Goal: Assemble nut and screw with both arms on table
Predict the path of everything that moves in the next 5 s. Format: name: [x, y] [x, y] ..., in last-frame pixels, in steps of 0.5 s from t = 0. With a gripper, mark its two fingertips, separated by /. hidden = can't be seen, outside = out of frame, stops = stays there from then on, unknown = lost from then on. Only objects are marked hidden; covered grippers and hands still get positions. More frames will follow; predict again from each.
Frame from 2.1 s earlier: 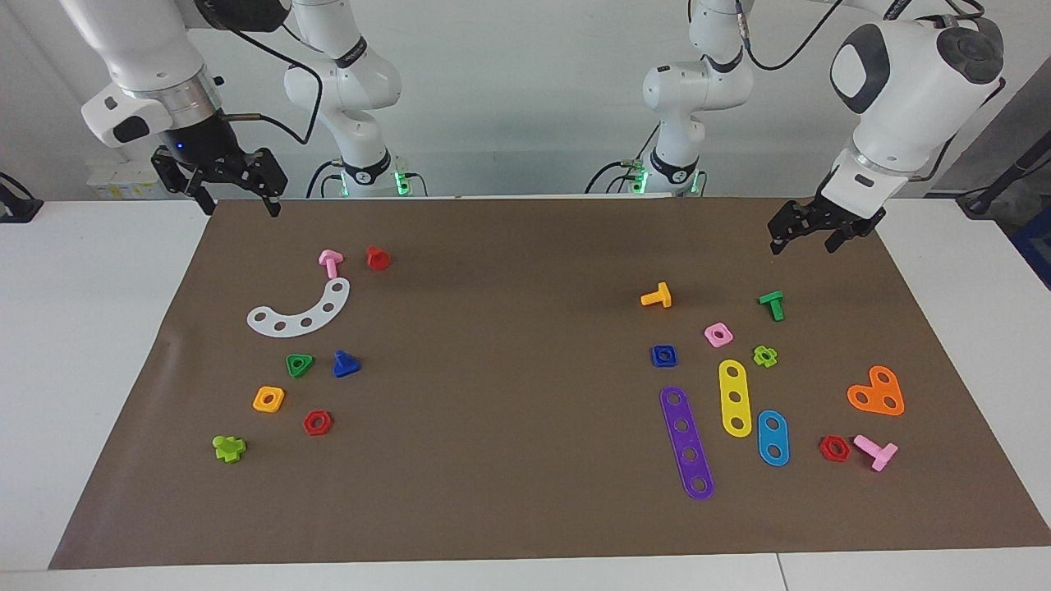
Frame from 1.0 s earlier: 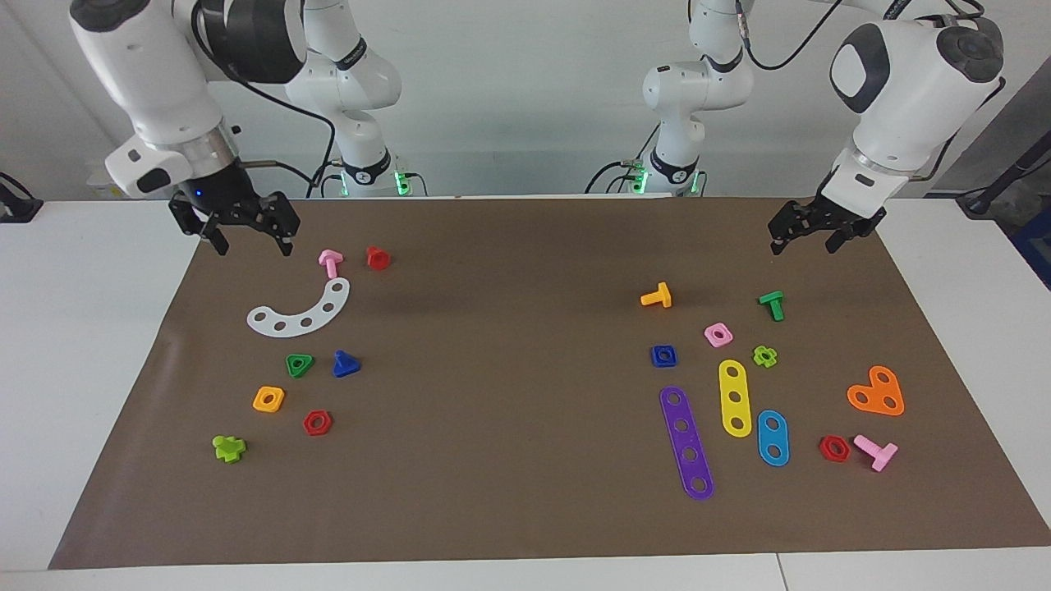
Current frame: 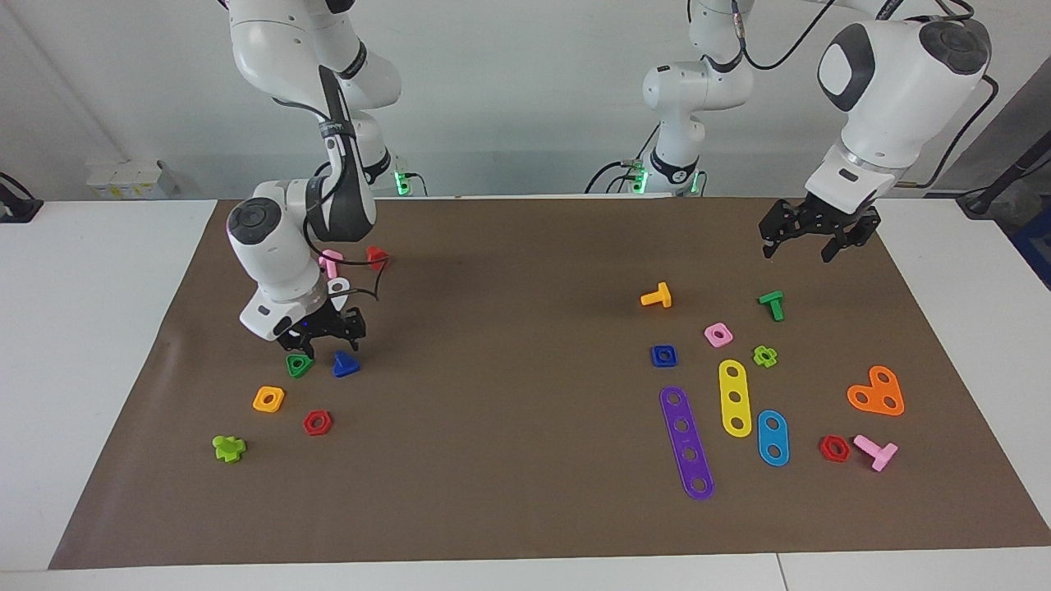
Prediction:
blue triangular-head screw: [345, 364] [345, 364] [345, 365] [343, 366] [369, 355] [455, 322] [512, 326] [544, 334] stops
robot's left gripper: [772, 252]/[826, 256] [771, 252]/[825, 255] [768, 251]/[821, 255] [769, 251]/[821, 254] [759, 258]/[810, 261] [707, 290]/[756, 294] [688, 310]/[734, 314] [655, 330]/[696, 331] [646, 346]/[684, 345] [646, 353]/[680, 353] [649, 355]/[676, 354]
robot's right gripper: [312, 354]/[353, 347] [324, 365]/[356, 359] [330, 366]/[354, 361] [337, 365]/[347, 364] [353, 344]/[364, 342] [472, 317]/[483, 317] [529, 320]/[539, 321] [545, 334]/[554, 334] [541, 339]/[551, 339] [511, 333]/[555, 336] [348, 294]/[403, 301]

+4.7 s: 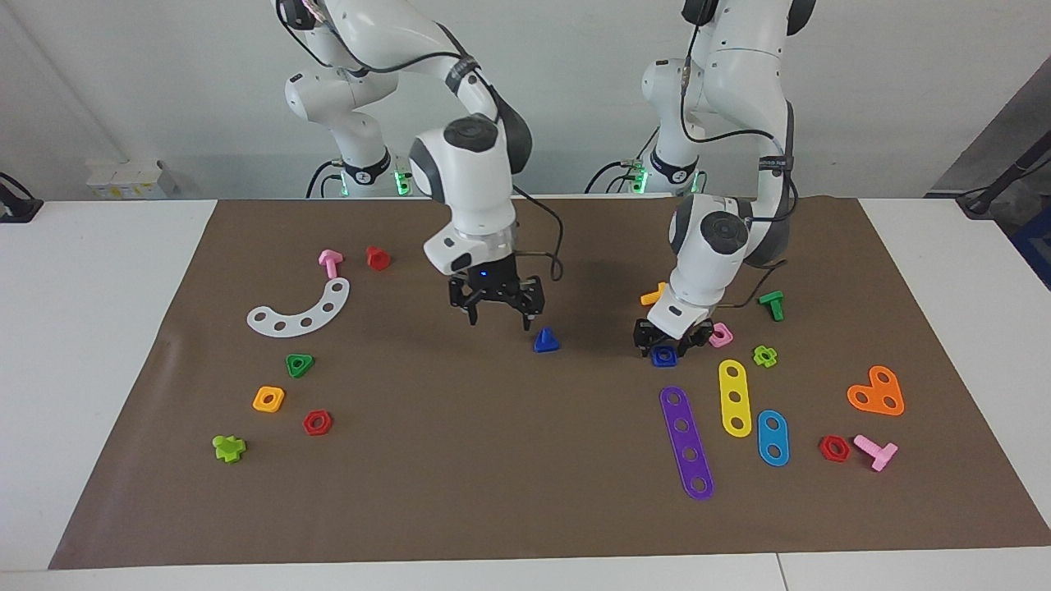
blue square nut: [663, 355] [664, 356] [666, 357] [659, 355] [622, 344] [568, 331] [558, 331] stops
robot's left gripper: [646, 354]/[679, 354] [651, 355]/[676, 355] [655, 357]/[676, 356] [649, 354]/[671, 353] [587, 339]/[609, 337] [554, 331]/[576, 329] [544, 332]/[566, 330] stops
robot's right gripper: [471, 322]/[520, 327] [289, 269]/[345, 278] [211, 224]/[267, 232] stops

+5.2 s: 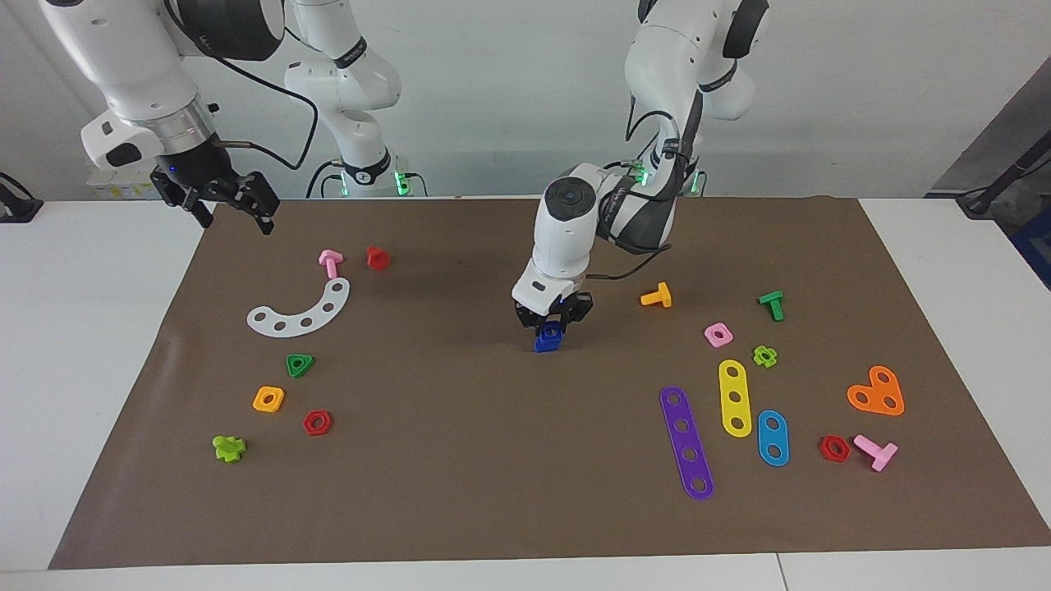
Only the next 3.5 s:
robot's left gripper: [538, 333]/[559, 331] [537, 330]/[559, 328] [537, 331]/[558, 329] [538, 335]/[559, 333] [529, 336]/[567, 331] [549, 332]/[594, 323] [693, 303]/[742, 296] [784, 256]/[838, 255]

